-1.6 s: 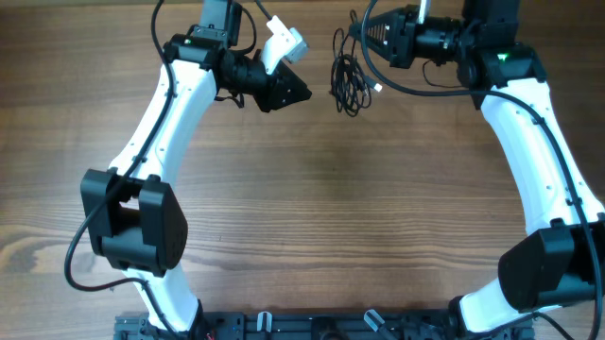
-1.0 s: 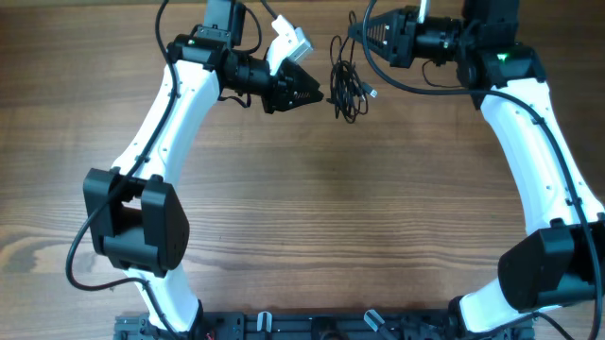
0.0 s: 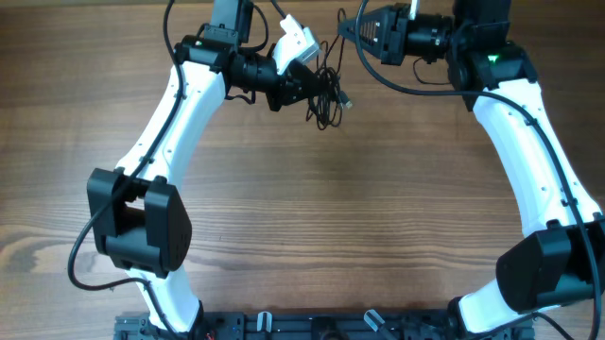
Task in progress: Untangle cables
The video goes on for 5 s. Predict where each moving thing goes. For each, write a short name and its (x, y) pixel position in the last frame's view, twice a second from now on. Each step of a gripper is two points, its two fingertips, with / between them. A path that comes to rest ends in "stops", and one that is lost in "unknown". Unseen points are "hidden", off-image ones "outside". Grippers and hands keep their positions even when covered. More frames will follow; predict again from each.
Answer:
tangled black cables: (327, 91) (304, 89) (291, 87) (302, 84) (308, 83) (339, 98) (368, 135) (349, 137) (340, 141) (339, 145) (342, 147)
robot's left gripper: (323, 86)/(324, 89) (311, 83)/(311, 83) (244, 66)/(244, 66) (160, 46)/(160, 46) (126, 47)/(126, 47) (97, 52)/(97, 52) (100, 50)/(101, 50) (194, 44)/(204, 49) (224, 50)/(230, 54) (220, 57)/(226, 60) (220, 58)/(226, 62)
robot's right gripper: (340, 29)/(340, 29) (341, 35)/(341, 35) (383, 69)/(383, 69) (441, 72)/(441, 72) (497, 81)/(497, 81) (537, 99)/(538, 99) (510, 90)/(510, 90) (425, 75)/(425, 75) (358, 83)/(361, 83) (389, 125)/(408, 128) (394, 111)/(420, 115)

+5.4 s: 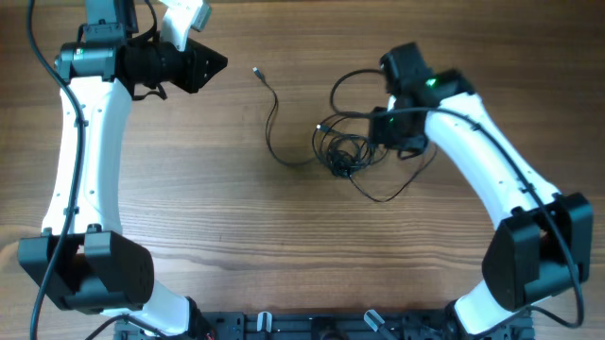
tangled black cables: (344, 149) (343, 150) (343, 150) (343, 150) (342, 151) (342, 125) (344, 99) (339, 97) (333, 96) stops
robot's left gripper: (220, 58)/(226, 61) (220, 58)/(226, 61) (220, 58)/(226, 61) (220, 58)/(226, 61) (220, 58)/(226, 61) (221, 61)/(232, 67) (259, 75)/(267, 87) (313, 95)/(315, 101) (319, 97)/(320, 99) (319, 82)/(323, 98) (324, 69)/(329, 95)
robot's right gripper: (373, 139)/(398, 142) (352, 160)/(375, 165) (358, 154)/(371, 157) (367, 157)/(382, 161) (368, 160)/(375, 162) (356, 122)/(357, 122) (336, 71)/(337, 71) (328, 75)/(328, 75) (328, 68)/(329, 68) (328, 70)/(328, 71) (325, 72)/(325, 73)

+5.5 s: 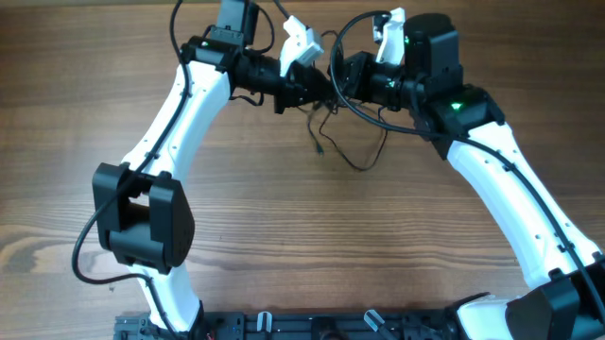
tangled black cables: (333, 97) (319, 94) (304, 82) (297, 79) (327, 85) (376, 117) stops
robot's left gripper: (333, 91)/(333, 91) (297, 81)/(297, 81) (289, 58)/(289, 58) (273, 45)/(273, 45) (155, 23)/(155, 23) (154, 21)/(172, 35) (253, 49)/(266, 61) (289, 69)/(303, 79) (273, 66)/(289, 74) (273, 72)/(288, 79) (270, 64)/(286, 73)
robot's right gripper: (330, 70)/(331, 70) (355, 91)/(378, 99) (323, 94)/(359, 90) (359, 94)/(360, 94) (469, 85)/(469, 85) (467, 87)/(467, 87) (434, 83)/(434, 83) (438, 83)/(468, 91) (377, 110)/(396, 111) (375, 108)/(391, 108) (384, 113)/(385, 113)

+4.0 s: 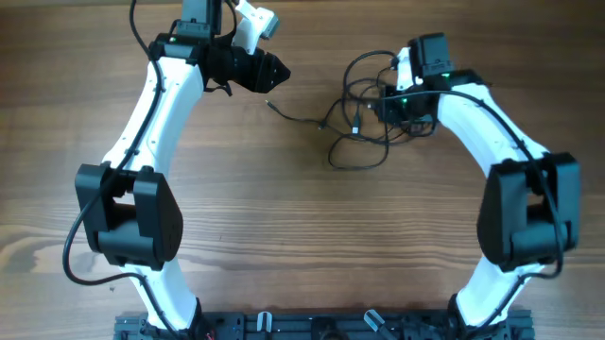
tangled black cables: (376, 117) (376, 117) (376, 117) (384, 119) (367, 109) (359, 106) (354, 106) (350, 106) (321, 95) (296, 84) (295, 79)
robot's left gripper: (273, 66)/(289, 74) (273, 72)/(288, 79) (270, 64)/(286, 73) (269, 68)/(286, 76) (281, 71)/(294, 83) (308, 72)/(316, 88) (327, 79)/(332, 94) (338, 105)/(338, 105) (289, 71)/(289, 71) (267, 52)/(267, 52) (280, 30)/(281, 31)
robot's right gripper: (377, 110)/(396, 111) (375, 108)/(391, 108) (384, 113)/(385, 113) (409, 107)/(410, 107) (381, 63)/(381, 63) (364, 62)/(365, 62) (358, 61)/(358, 61) (358, 58)/(358, 58) (397, 72)/(397, 72) (372, 83)/(415, 86) (335, 97)/(362, 79)

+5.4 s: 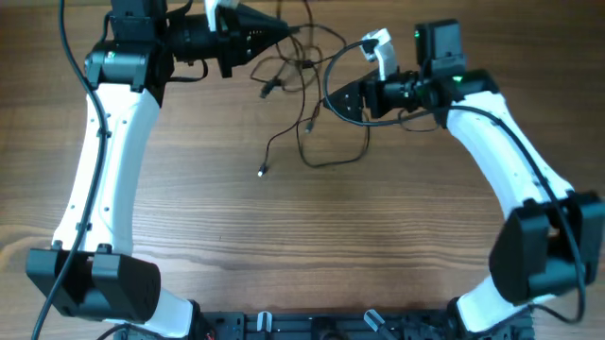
tangled black cables: (302, 85) (287, 113) (287, 113) (287, 113) (287, 113) (287, 113) (289, 113) (298, 115) (321, 122) (334, 127) (332, 127)
robot's left gripper: (286, 29)/(286, 31) (272, 23)/(272, 25) (228, 29)/(233, 33) (217, 42)/(223, 45) (218, 47)/(224, 50) (218, 51)/(224, 53) (219, 52)/(224, 54) (218, 62)/(230, 66) (285, 96)/(294, 109) (301, 91)/(305, 103) (314, 99)/(317, 108)
robot's right gripper: (325, 103)/(349, 89) (313, 107)/(342, 96) (332, 109)/(369, 112) (322, 120)/(346, 122) (326, 116)/(349, 118) (322, 114)/(344, 116) (322, 121)/(324, 121) (340, 89)/(340, 89) (345, 83)/(346, 83) (334, 84)/(335, 84) (329, 82)/(330, 82)

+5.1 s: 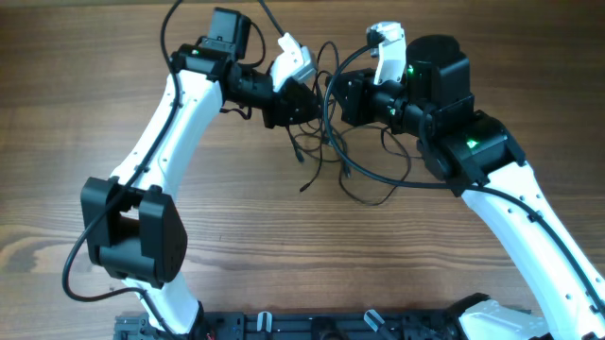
tangled black cables: (332, 127) (328, 128) (316, 123) (304, 117) (293, 113) (281, 108) (279, 107) (281, 104) (271, 103) (284, 126) (285, 140)
robot's left gripper: (319, 103)/(322, 112) (312, 107)/(312, 107) (293, 78)/(293, 79) (289, 62)/(289, 63) (289, 62)/(289, 62) (235, 43)/(235, 43) (172, 42)/(172, 42) (149, 41)/(150, 41) (125, 40)/(125, 40) (185, 46)/(190, 49) (239, 58)/(247, 65)
robot's right gripper: (329, 81)/(329, 81) (336, 83)/(336, 83) (313, 116)/(353, 109) (306, 117)/(319, 112) (306, 106)/(308, 105) (347, 107)/(347, 107) (409, 92)/(410, 92) (491, 100)/(491, 100) (531, 111)/(532, 111) (424, 93)/(424, 93) (420, 80)/(420, 80)

